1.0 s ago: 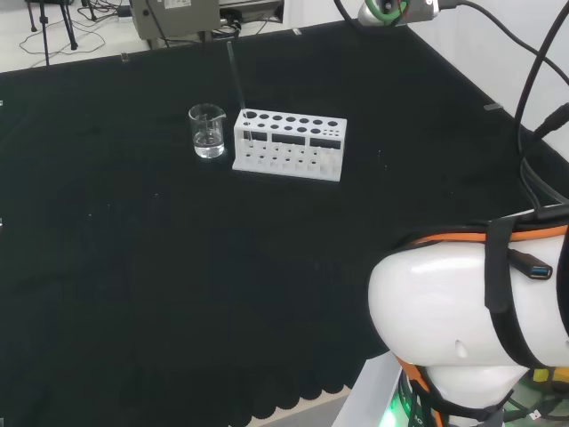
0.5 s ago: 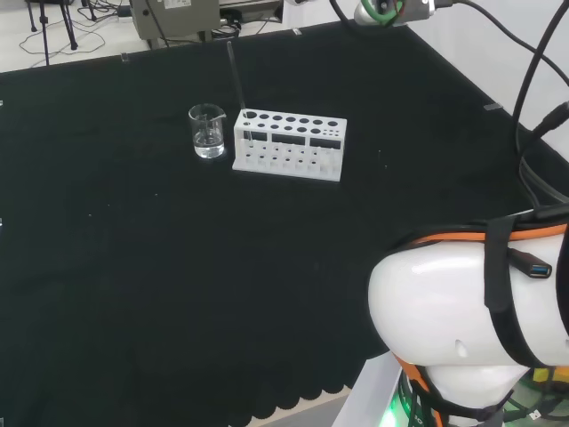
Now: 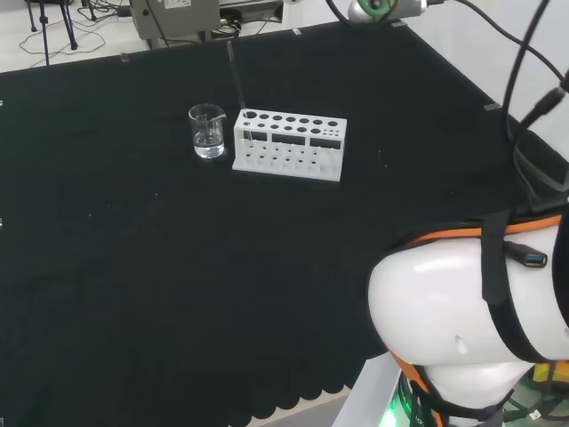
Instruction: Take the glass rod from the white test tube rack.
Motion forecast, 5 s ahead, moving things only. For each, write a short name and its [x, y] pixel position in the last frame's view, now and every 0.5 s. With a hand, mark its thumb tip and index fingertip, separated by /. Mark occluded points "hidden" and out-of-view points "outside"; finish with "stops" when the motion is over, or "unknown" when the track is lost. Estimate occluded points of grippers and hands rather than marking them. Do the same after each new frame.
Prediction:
white robot hand: outside outside outside outside outside outside [226, 23]/[219, 15] [220, 31]/[212, 24] [218, 42]/[209, 35] [219, 52]/[211, 45] [222, 59]/[215, 51]

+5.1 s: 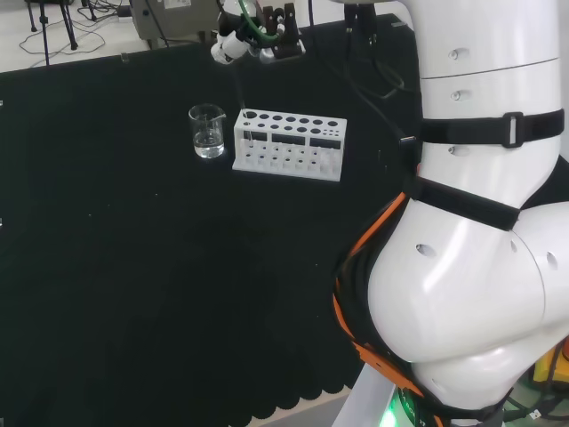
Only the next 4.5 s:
glass rod: [240, 94] [241, 94] [241, 94] [242, 94] [251, 84] [261, 72] [271, 60] [262, 62] stops
white robot hand: [223, 60]/[216, 52] [235, 63]/[227, 58] [235, 63]/[226, 58] [237, 64]/[227, 62] [244, 53]/[234, 51] [253, 40]/[242, 37] [261, 27]/[251, 22] [257, 25]/[246, 20] stops

